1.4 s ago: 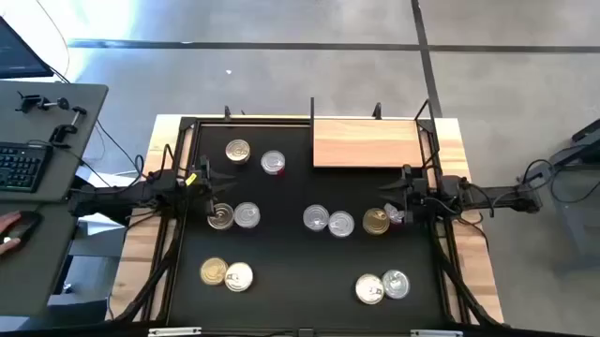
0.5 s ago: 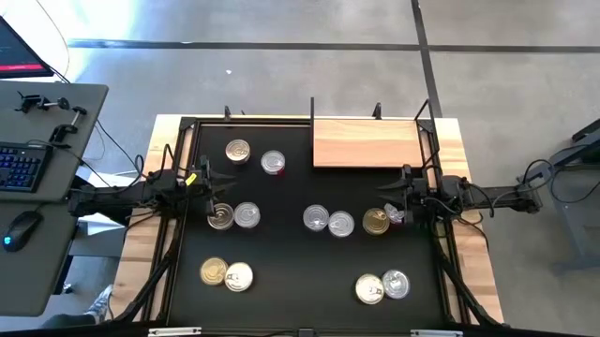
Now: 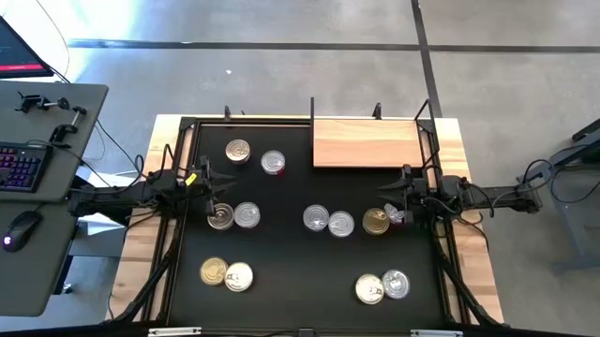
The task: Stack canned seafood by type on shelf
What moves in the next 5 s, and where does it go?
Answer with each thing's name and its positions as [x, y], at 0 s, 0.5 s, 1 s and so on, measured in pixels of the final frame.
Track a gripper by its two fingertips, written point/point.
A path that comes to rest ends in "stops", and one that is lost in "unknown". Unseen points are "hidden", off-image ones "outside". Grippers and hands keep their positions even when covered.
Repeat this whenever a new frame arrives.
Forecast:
right gripper: [378, 188]/[379, 196] [378, 188]/[379, 196] [378, 188]/[379, 196] [378, 188]/[379, 196] [380, 185]/[380, 192] [386, 174]/[386, 181] [356, 188]/[357, 195] [338, 211]/[338, 225] [341, 216]/[333, 233] [347, 216]/[331, 235] [346, 215]/[330, 233]

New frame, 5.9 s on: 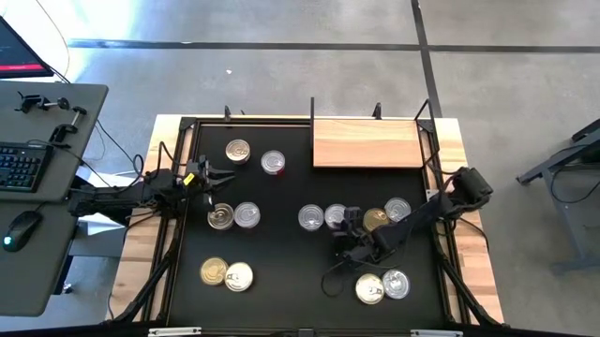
silver can with red label: [337, 217] [338, 215] [341, 207] [342, 202] [342, 202] [338, 201] [338, 200] [335, 199] [330, 198] stops
right gripper: [345, 213]/[329, 229] [347, 213]/[331, 231] [348, 205]/[333, 224] [347, 195]/[336, 215] [346, 191]/[338, 211] [344, 192]/[334, 211] [347, 195]/[334, 214] [339, 190]/[330, 211] [327, 183]/[324, 206] [346, 190]/[342, 210] [346, 192]/[341, 213]

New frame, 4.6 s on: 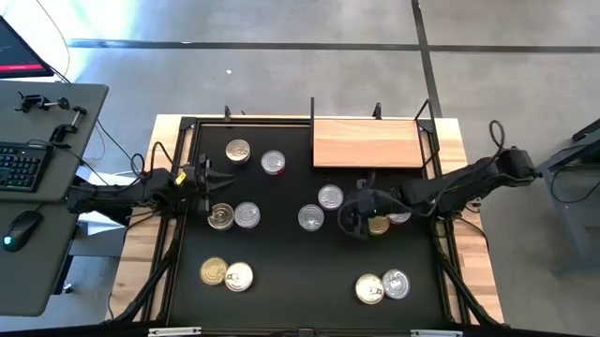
left gripper: [234, 176]/[234, 181] [245, 182]/[245, 186] stops
right gripper: [350, 191]/[346, 211] [345, 193]/[340, 213] [333, 190]/[329, 210] [336, 189]/[322, 207] [338, 191]/[324, 209] [340, 192]/[326, 211] [338, 191]/[324, 210] [342, 190]/[328, 208] [342, 187]/[328, 204] [341, 185]/[328, 203] [338, 183]/[326, 201]

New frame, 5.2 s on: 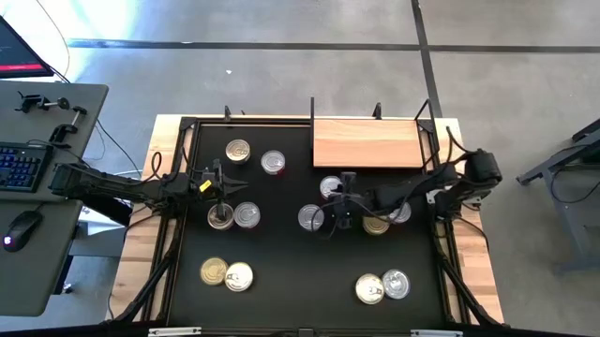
silver can with red label: [332, 189] [332, 181] [338, 183] [338, 178] [344, 183] [340, 188] [337, 193] [351, 190] [356, 189] [354, 189] [347, 187]
right gripper: [337, 182]/[324, 199] [340, 176]/[325, 193] [348, 181]/[332, 197] [348, 175]/[332, 191] [352, 176]/[335, 193] [346, 178]/[333, 198] [340, 181]/[331, 202] [353, 179]/[342, 199] [360, 180]/[349, 198] [361, 183]/[348, 200] [355, 183]/[342, 200]

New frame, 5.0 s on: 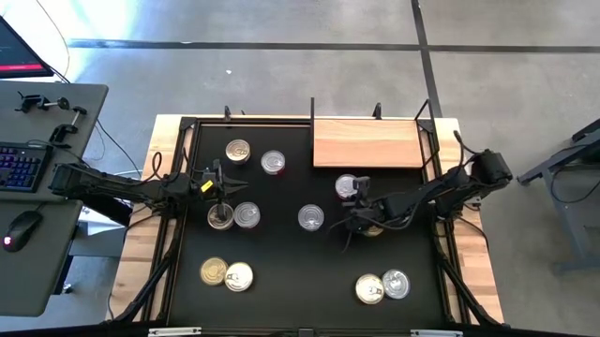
silver can with red label: [347, 187] [342, 185] [338, 183] [334, 181] [331, 181] [319, 193] [312, 192] [308, 192] [308, 192] [311, 190] [310, 186]
gold can: [371, 223] [368, 224] [365, 225] [363, 226] [365, 228] [376, 234] stops
left gripper: [249, 183]/[248, 187] [249, 183]/[248, 187] [249, 183]/[248, 187] [249, 183]/[248, 187] [249, 183]/[248, 187] [249, 183]/[248, 187] [252, 186]/[251, 190] [262, 186]/[260, 193] [280, 183]/[278, 198] [298, 179]/[296, 199] [303, 176]/[301, 198]
right gripper: [355, 183]/[342, 200] [350, 180]/[337, 198] [344, 177]/[332, 196] [339, 175]/[328, 194] [340, 175]/[325, 193] [334, 188]/[321, 207] [324, 185]/[318, 204] [322, 183]/[318, 203] [331, 183]/[324, 204] [331, 192]/[325, 212] [326, 190]/[321, 210]

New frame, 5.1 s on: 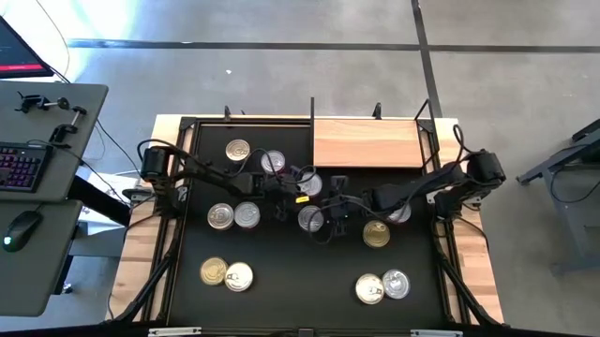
silver can with red label: [309, 185] [311, 186] [312, 187] [323, 181] [333, 168] [331, 142] [330, 139] [329, 137] [327, 133] stops
left gripper: [304, 175]/[302, 198] [304, 175]/[302, 197] [304, 175]/[303, 196] [295, 172]/[295, 190] [282, 171]/[283, 185] [263, 180]/[263, 188] [262, 183]/[262, 187] [262, 183]/[262, 187] [262, 183]/[262, 187] [264, 184]/[264, 189] [267, 187]/[266, 191]
right gripper: [324, 189]/[320, 209] [322, 185]/[315, 204] [320, 181]/[309, 200] [330, 173]/[319, 193] [340, 160]/[328, 180] [336, 135]/[324, 154] [334, 131]/[325, 151] [328, 127]/[332, 150] [327, 122]/[330, 145] [331, 145]/[330, 169] [335, 183]/[332, 206]

